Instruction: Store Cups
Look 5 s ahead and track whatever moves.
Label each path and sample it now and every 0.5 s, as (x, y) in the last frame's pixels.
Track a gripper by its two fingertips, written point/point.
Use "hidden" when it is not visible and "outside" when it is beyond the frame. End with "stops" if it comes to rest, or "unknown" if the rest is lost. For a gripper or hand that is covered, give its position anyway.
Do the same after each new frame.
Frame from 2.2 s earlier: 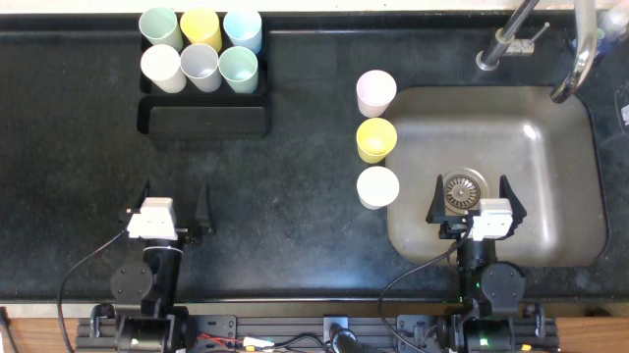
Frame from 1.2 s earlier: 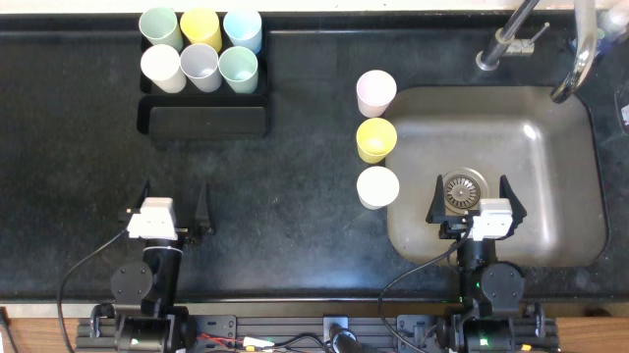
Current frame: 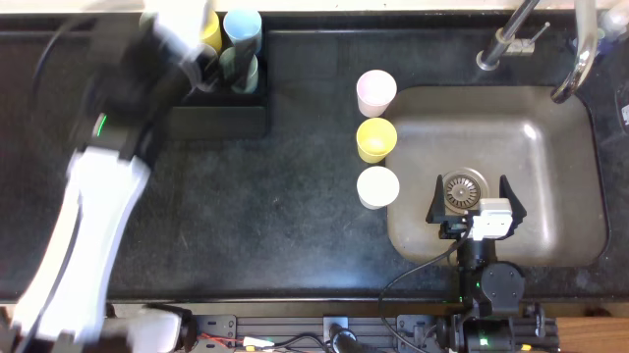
pink cup: (375, 93) (375, 93) (375, 93) (375, 93) (375, 92) (328, 86) (216, 79) (148, 79) (148, 89) (151, 99) (157, 106)
left gripper: (204, 25)/(254, 41) (279, 48)/(325, 56) (339, 70)/(381, 71) (341, 85)/(378, 85) (348, 93)/(370, 93) (311, 87)/(317, 87) (202, 81)/(207, 79) (136, 81)/(141, 78) (133, 92)/(138, 89) (136, 101)/(141, 97) (140, 109)/(148, 102)

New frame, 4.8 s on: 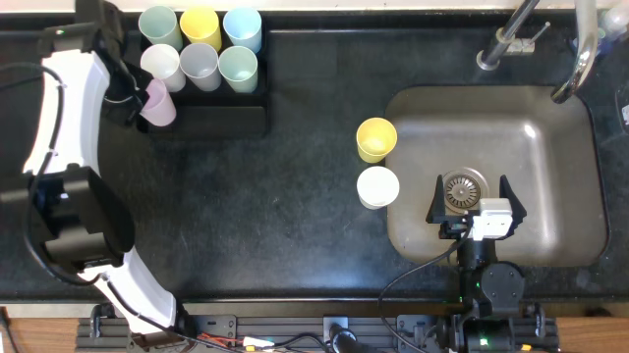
yellow cup: (376, 140) (376, 140) (376, 140) (376, 140) (376, 140) (376, 140) (366, 137) (281, 96) (206, 100) (191, 105) (193, 107)
left gripper: (142, 104)/(146, 100) (139, 117)/(151, 105) (134, 120)/(165, 90) (258, 126)/(291, 119) (334, 135)/(366, 145) (343, 145)/(367, 152) (348, 144)/(354, 146) (265, 101)/(270, 99) (192, 105)/(197, 102) (179, 110)/(184, 106) (180, 114)/(186, 109)

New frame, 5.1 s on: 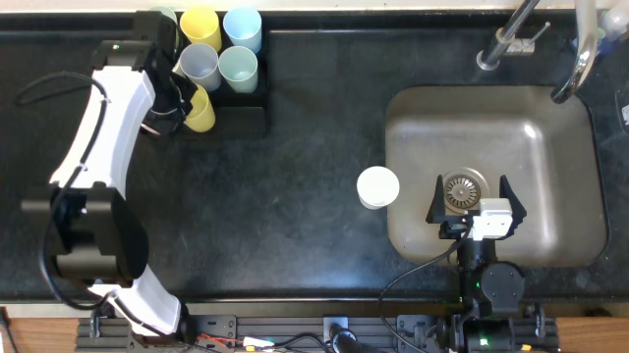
left gripper: (181, 115)/(187, 110) (168, 132)/(200, 102) (154, 153)/(197, 137) (139, 174)/(195, 172) (136, 183)/(195, 180) stops
right gripper: (439, 175)/(503, 175) (439, 175)/(503, 175) (439, 175)/(503, 175) (439, 175)/(503, 175) (439, 175)/(503, 175) (439, 175)/(503, 175) (439, 175)/(503, 175) (439, 176)/(502, 176) (438, 169)/(501, 168) (429, 159)/(489, 154) (404, 171)/(453, 158)

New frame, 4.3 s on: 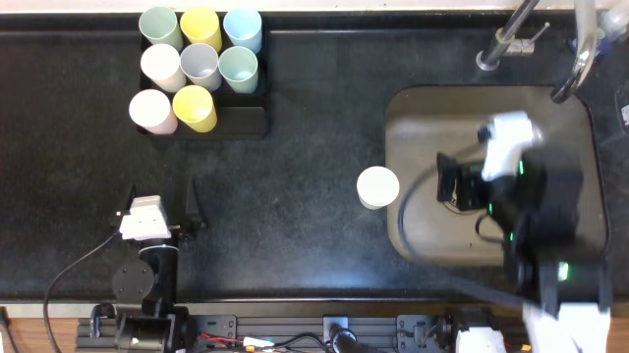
white cup: (377, 187) (377, 187) (377, 187) (374, 186) (368, 187) (332, 74) (257, 66) (241, 84) (244, 98) (246, 109) (246, 109)
right gripper: (439, 154)/(503, 152) (414, 166)/(468, 156) (389, 178)/(432, 161) (381, 179)/(405, 167) (381, 177)/(386, 174) (350, 73)/(356, 71) (271, 63)/(277, 60) (254, 79)/(259, 76) (256, 92)/(261, 89) (257, 104)/(263, 100) (252, 111)/(268, 99)

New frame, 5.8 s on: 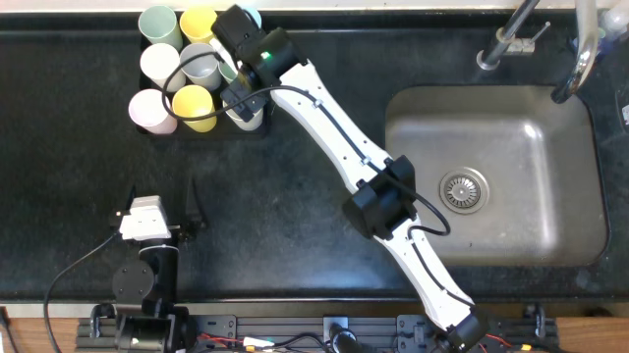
right gripper: (245, 107)/(274, 85) (385, 12)/(442, 4) (449, 79)/(523, 78) (442, 146)/(511, 145) (436, 164)/(499, 164) (441, 169)/(504, 171) (445, 173)/(508, 176) stops

